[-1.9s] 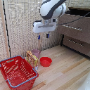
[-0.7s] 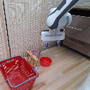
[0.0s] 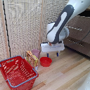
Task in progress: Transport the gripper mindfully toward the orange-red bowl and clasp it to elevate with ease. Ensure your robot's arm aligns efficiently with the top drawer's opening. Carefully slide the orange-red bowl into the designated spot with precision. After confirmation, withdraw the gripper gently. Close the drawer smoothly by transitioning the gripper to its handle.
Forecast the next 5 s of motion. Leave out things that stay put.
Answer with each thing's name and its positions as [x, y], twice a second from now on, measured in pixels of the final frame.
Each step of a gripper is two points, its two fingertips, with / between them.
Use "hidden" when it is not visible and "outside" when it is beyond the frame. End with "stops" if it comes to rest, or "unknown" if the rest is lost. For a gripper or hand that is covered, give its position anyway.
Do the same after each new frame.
orange-red bowl: [46, 62] [46, 62] [46, 62] [44, 61] [45, 59] [46, 57] [47, 55] [48, 47] [48, 38] [49, 29] [50, 21]
gripper: [57, 55]/[49, 56] [58, 60]/[50, 61] [56, 62]/[48, 62] [51, 62]/[49, 62] [49, 60]/[49, 60] [52, 57]/[52, 57] [53, 53]/[53, 53] [54, 45]/[53, 45] [54, 35]/[54, 36] [52, 27]/[52, 27] [56, 19]/[56, 19]

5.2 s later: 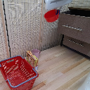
orange-red bowl: [52, 16] [57, 6] [66, 2] [71, 4] [77, 5] [81, 8] [83, 11] hidden hidden hidden hidden
gripper: [58, 14]/[57, 14] [64, 3]/[64, 3] outside outside [87, 2]/[86, 2] outside/[89, 6] outside outside/[89, 11] outside/[83, 8] [87, 7]/[76, 9] [87, 7]/[76, 11]

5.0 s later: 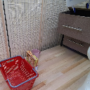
gripper: [87, 7]/[76, 11] [84, 8]/[74, 13] [77, 10]/[68, 15] [75, 10]/[66, 17] [72, 16]/[65, 23] [70, 21]/[64, 29] [67, 25]/[63, 33] [68, 25]/[64, 33] [69, 25]/[65, 32] [69, 27]/[66, 33] [70, 27]/[69, 28]

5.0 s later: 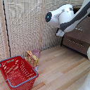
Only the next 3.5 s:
brown fabric drawer: [75, 26] [74, 26] [74, 25] [76, 24] [78, 23] [80, 22] stops
gripper: [70, 27]/[69, 28] [68, 27]/[68, 28] [68, 26]/[68, 27] [72, 24]/[71, 25] [76, 23]/[75, 24] [80, 22]/[79, 23] [80, 22]/[79, 23] [81, 18]/[78, 23]

